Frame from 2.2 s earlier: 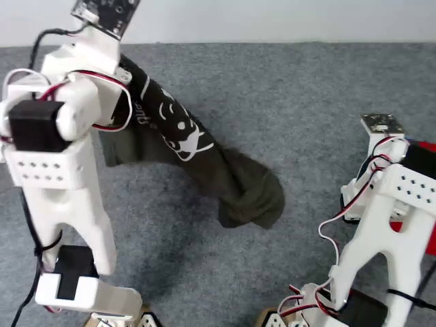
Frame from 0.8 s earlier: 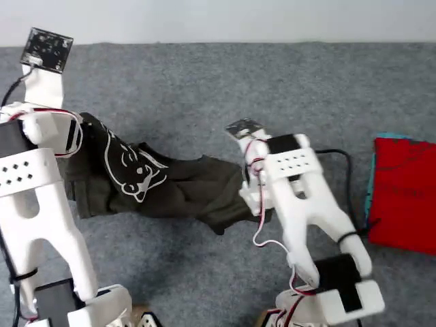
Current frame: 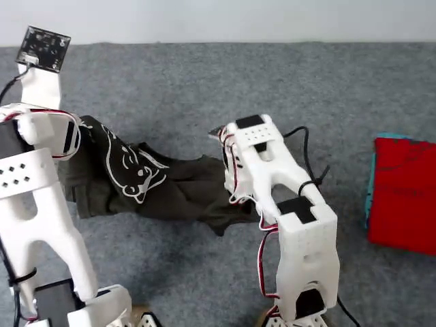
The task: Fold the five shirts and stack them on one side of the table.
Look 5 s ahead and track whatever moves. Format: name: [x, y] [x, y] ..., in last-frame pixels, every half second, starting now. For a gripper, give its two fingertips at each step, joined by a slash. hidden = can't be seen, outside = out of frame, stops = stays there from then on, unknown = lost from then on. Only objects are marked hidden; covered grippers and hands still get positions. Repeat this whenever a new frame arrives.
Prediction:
dark olive printed T-shirt: [155, 180] [153, 174] [184, 150] [190, 146] [187, 144] [184, 143] [184, 149] [180, 148] [179, 147] [177, 145] [187, 140]
left gripper: [80, 131]/[63, 133] [80, 136]/[58, 140] [128, 191]/[108, 187] [139, 204]/[122, 198] [121, 165]/[111, 164] [108, 113]/[87, 116] [147, 140]/[126, 139] [170, 190]/[153, 182] [161, 193]/[150, 187] [153, 196]/[146, 193] [128, 151]/[123, 150]
right gripper: [240, 203]/[248, 200] [245, 140]/[251, 138] [271, 82]/[276, 80] [278, 68]/[283, 66] [278, 69]/[283, 67] [279, 79]/[285, 77] [294, 94]/[299, 93] [297, 94]/[302, 93] stops

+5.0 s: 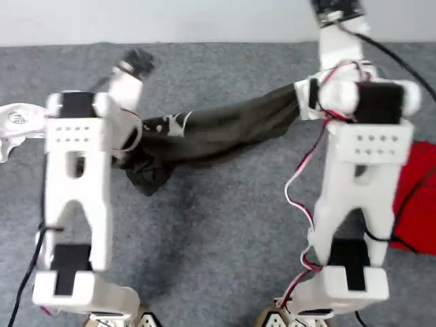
dark olive printed T-shirt: [187, 140] [208, 106] [204, 99] [213, 132] [213, 163] [210, 187] [208, 187] [208, 168] [208, 158] [209, 175] [211, 184]
left gripper: [128, 151]/[123, 150] [60, 83]/[54, 84] [5, 55]/[0, 58] [19, 85]/[15, 89] [6, 125]/[1, 129] [28, 129]/[22, 133] [74, 121]/[70, 124] [99, 96]/[94, 97] [110, 92]/[105, 91] [114, 123]/[109, 121] [118, 158]/[113, 156]
right gripper: [300, 92]/[305, 91] [358, 27]/[367, 27] [409, 3]/[419, 3] [408, 46]/[419, 46] [420, 94]/[428, 94] [398, 95]/[403, 95] [317, 78]/[322, 75] [295, 53]/[300, 50] [290, 58]/[295, 55] [294, 104]/[298, 101] [302, 153]/[307, 150]

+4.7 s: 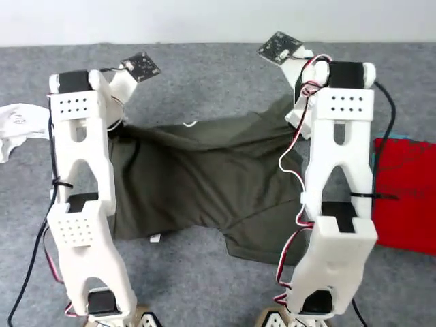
dark olive printed T-shirt: [211, 181] [211, 186] [211, 193] stops
left gripper: [117, 133]/[112, 131] [119, 175]/[114, 173] [115, 199]/[110, 197] [106, 206]/[93, 195] [113, 190]/[95, 182] [125, 172]/[104, 169] [134, 168]/[112, 168] [131, 172]/[111, 174] [128, 165]/[108, 167] [157, 177]/[139, 171] [208, 209]/[196, 197]
right gripper: [296, 123]/[300, 120] [306, 173]/[311, 170] [306, 216]/[311, 214] [304, 222]/[315, 217] [296, 196]/[310, 190] [285, 168]/[300, 163] [275, 160]/[290, 155] [280, 162]/[295, 158] [284, 146]/[299, 142] [297, 137]/[311, 134] [343, 158]/[357, 160]

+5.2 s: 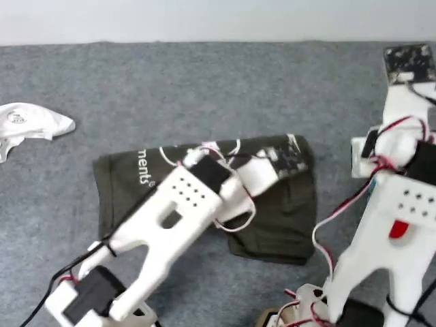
dark olive printed T-shirt: [210, 193] [210, 193] [210, 193] [210, 193] [206, 190] [202, 187] stops
left gripper: [228, 221]/[219, 208] [251, 256]/[245, 240] [267, 262]/[262, 245] [264, 252]/[262, 247] [254, 227]/[251, 221] [243, 201]/[240, 196] [247, 193]/[243, 187] [260, 196]/[255, 189] [254, 176]/[248, 170] [261, 173]/[252, 165] [247, 197]/[238, 189]
right gripper: [361, 167]/[375, 170] [354, 191]/[368, 194] stops

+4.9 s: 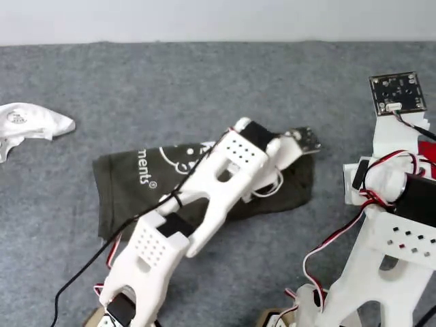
dark olive printed T-shirt: [201, 186] [201, 186] [201, 186] [201, 186] [201, 186] [196, 186] [172, 186] [172, 185] [198, 183] [210, 183] [213, 183]
left gripper: [255, 199]/[247, 191] [218, 190]/[206, 184] [182, 181]/[165, 177] [147, 177]/[124, 176] [125, 194]/[93, 193] [122, 202]/[96, 200] [90, 199]/[81, 199] [96, 179]/[90, 179] [159, 161]/[154, 160] [218, 166]/[206, 162] [224, 163]/[209, 159]

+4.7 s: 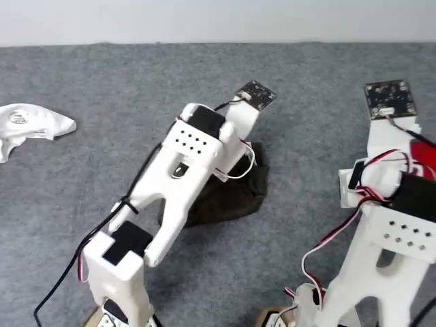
dark olive printed T-shirt: [213, 183] [213, 183] [213, 183] [213, 183] [213, 183] [213, 183] [213, 183] [218, 188] [222, 195] stops
left gripper: [240, 170]/[225, 166] [214, 158]/[198, 154] [188, 146]/[172, 143] [202, 174]/[191, 169] [238, 187]/[228, 181] [193, 157]/[177, 153] [226, 187]/[219, 183] [242, 206]/[236, 201] [235, 216]/[227, 210] [221, 221]/[206, 213] [173, 191]/[155, 184]
right gripper: [349, 196]/[363, 199] [349, 196]/[362, 200] [348, 197]/[362, 200] [348, 197]/[362, 200] [348, 197]/[362, 200] [348, 197]/[362, 200] [348, 197]/[362, 200] [348, 197]/[362, 200] [348, 197]/[362, 200] [348, 197]/[362, 200] [335, 194]/[349, 196]

